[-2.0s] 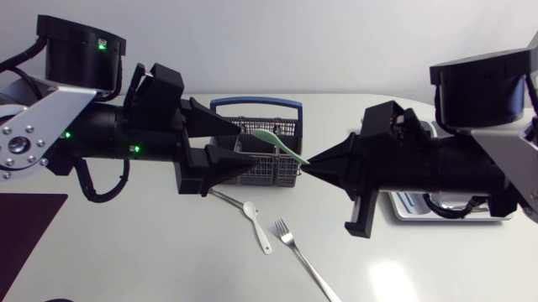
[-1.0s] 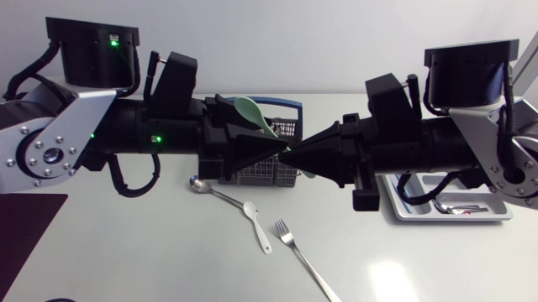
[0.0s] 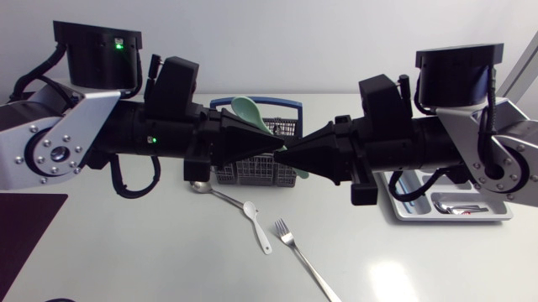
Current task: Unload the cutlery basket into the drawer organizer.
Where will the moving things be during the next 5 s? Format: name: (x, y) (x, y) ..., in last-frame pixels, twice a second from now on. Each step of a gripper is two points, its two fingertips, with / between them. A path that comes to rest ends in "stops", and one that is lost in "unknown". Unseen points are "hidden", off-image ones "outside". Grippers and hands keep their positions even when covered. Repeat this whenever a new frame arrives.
green plastic spoon: (267, 134) (252, 110) (254, 118) (250, 121) (253, 130) (332, 138) (404, 173) (454, 191) (463, 199) (461, 207) (461, 207)
left gripper: (284, 142)/(280, 138) (267, 118)/(265, 115) (267, 126)/(265, 122) (267, 129)/(265, 126) (282, 128)/(275, 125) (261, 150)/(245, 135) (252, 177)/(235, 153) (254, 191)/(237, 164) (256, 209)/(243, 177) (256, 232)/(248, 194) (245, 240)/(240, 204)
right gripper: (273, 157)/(277, 153) (269, 156)/(282, 133) (266, 154)/(279, 131) (261, 148)/(272, 128) (262, 147)/(269, 137) (337, 154)/(342, 147) (408, 187)/(413, 180) (460, 199)/(462, 193) (475, 204)/(475, 193) (482, 208)/(480, 190) (408, 208)/(409, 182)

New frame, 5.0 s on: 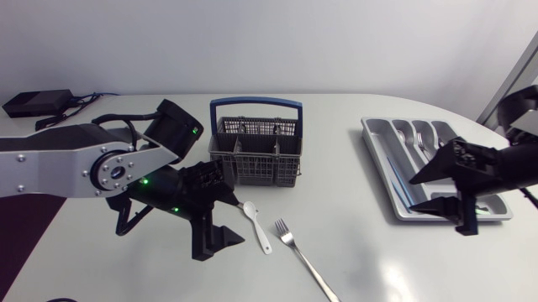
metal fork: (307, 262) (307, 262) (307, 262) (310, 257) (355, 222) (426, 170) (441, 143) (431, 147) (428, 148) stops
left gripper: (245, 240)/(240, 204) (237, 242)/(231, 206) (233, 241)/(226, 207) (229, 241)/(222, 207) (229, 243)/(223, 209) (231, 244)/(225, 210) (230, 244)/(224, 210) (224, 236)/(214, 203) (216, 226)/(202, 197) (208, 217)/(191, 190) (204, 204)/(184, 186)
right gripper: (408, 208)/(409, 182) (320, 235)/(326, 215) (297, 246)/(308, 228) (292, 245)/(300, 235) (339, 213)/(342, 207) (414, 163)/(414, 156) (435, 135)/(432, 124) (426, 141)/(422, 128) (389, 150)/(386, 136) (352, 158)/(349, 144) (289, 191)/(280, 179)

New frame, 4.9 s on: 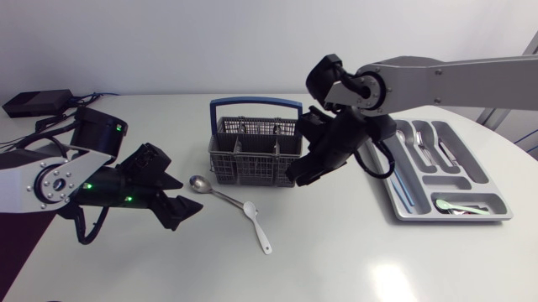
white plastic spoon: (256, 226) (250, 231) (185, 278) hidden hidden hidden hidden (150, 299) (150, 299) (149, 295) hidden
left gripper: (203, 206)/(183, 185) (204, 198)/(186, 186) (202, 211)/(187, 195) (171, 251)/(164, 221) (140, 292)/(141, 247) (142, 298)/(146, 274) (144, 300)/(151, 288) (147, 300)/(155, 282) (149, 300)/(154, 283) (149, 297)/(151, 288) (183, 282)/(184, 276)
right gripper: (297, 185)/(286, 172) (258, 218)/(258, 205) (244, 230)/(247, 218) (243, 235)/(249, 219) (242, 240)/(250, 220) (262, 234)/(267, 219) (277, 231)/(280, 219) (288, 233)/(290, 223) (289, 233)/(291, 223) (289, 233)/(291, 223) (286, 236)/(286, 226)

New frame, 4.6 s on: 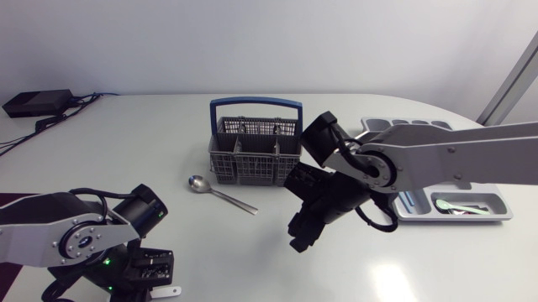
white plastic spoon: (149, 294) hidden hidden hidden hidden (328, 225) (406, 207) (438, 203) (463, 196) (435, 170) (406, 144)
left gripper: (149, 296)/(150, 289) (191, 279)/(192, 272) (234, 261)/(234, 255) (265, 249)/(265, 242) (270, 249)/(270, 231) (261, 241)/(260, 206) (254, 240)/(253, 206) (254, 240)/(253, 206) (273, 238)/(271, 204) (333, 204)/(322, 177) (393, 169)/(374, 150)
right gripper: (289, 233)/(291, 223) (285, 237)/(285, 227) (281, 240)/(279, 230) (280, 241)/(277, 234) (292, 239)/(290, 235) (346, 231)/(342, 226) (425, 213)/(421, 208) (459, 211)/(456, 206) (485, 208)/(483, 203) (454, 185)/(452, 181) (423, 163)/(422, 159)

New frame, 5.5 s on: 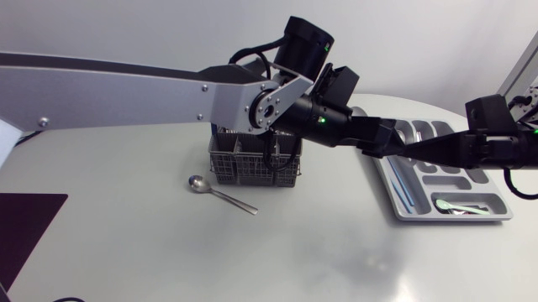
white plastic spoon: (378, 134) (373, 126) (366, 120) (359, 113) (348, 96) (342, 102) (344, 109) (346, 117) (352, 120) (352, 122) (350, 125)
left gripper: (405, 148)/(386, 133) (397, 135)/(384, 117) (387, 128)/(378, 115) (377, 120)/(372, 113) (375, 106)/(364, 101) (358, 100)/(352, 96) (354, 106)/(348, 102) (351, 112)/(345, 107) (357, 114)/(351, 110) (359, 116)/(353, 112) (361, 118)/(352, 110)
right gripper: (395, 154)/(395, 149) (392, 145)/(392, 142) (382, 137)/(382, 133) (372, 128)/(373, 125) (356, 116)/(367, 109) (351, 121)/(356, 116) (347, 130)/(355, 123) (343, 138)/(354, 130) (338, 141)/(352, 133) (339, 137)/(347, 132) (338, 140)/(344, 136)

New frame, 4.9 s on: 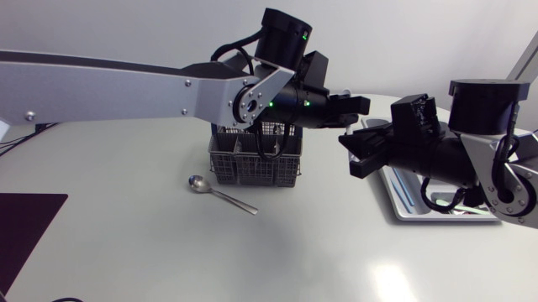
white plastic spoon: (350, 124) (350, 130) (403, 151) (462, 174) (476, 197) (465, 206) stops
left gripper: (358, 118)/(352, 112) (374, 115)/(353, 106) (320, 98)/(298, 89) (262, 141)/(250, 126) (247, 156)/(231, 138) (221, 173)/(198, 152) (203, 188)/(179, 166) (194, 199)/(170, 179) (194, 197)/(171, 179) (192, 195)/(169, 179) (189, 197)/(167, 182)
right gripper: (338, 139)/(344, 135) (340, 142)/(345, 138) (395, 165)/(400, 160) (461, 192)/(465, 186) (476, 205)/(481, 196) (477, 213)/(476, 193) (432, 211)/(430, 179) (324, 218)/(327, 182) (261, 210)/(270, 183) (228, 209)/(241, 185) (213, 205)/(227, 186)

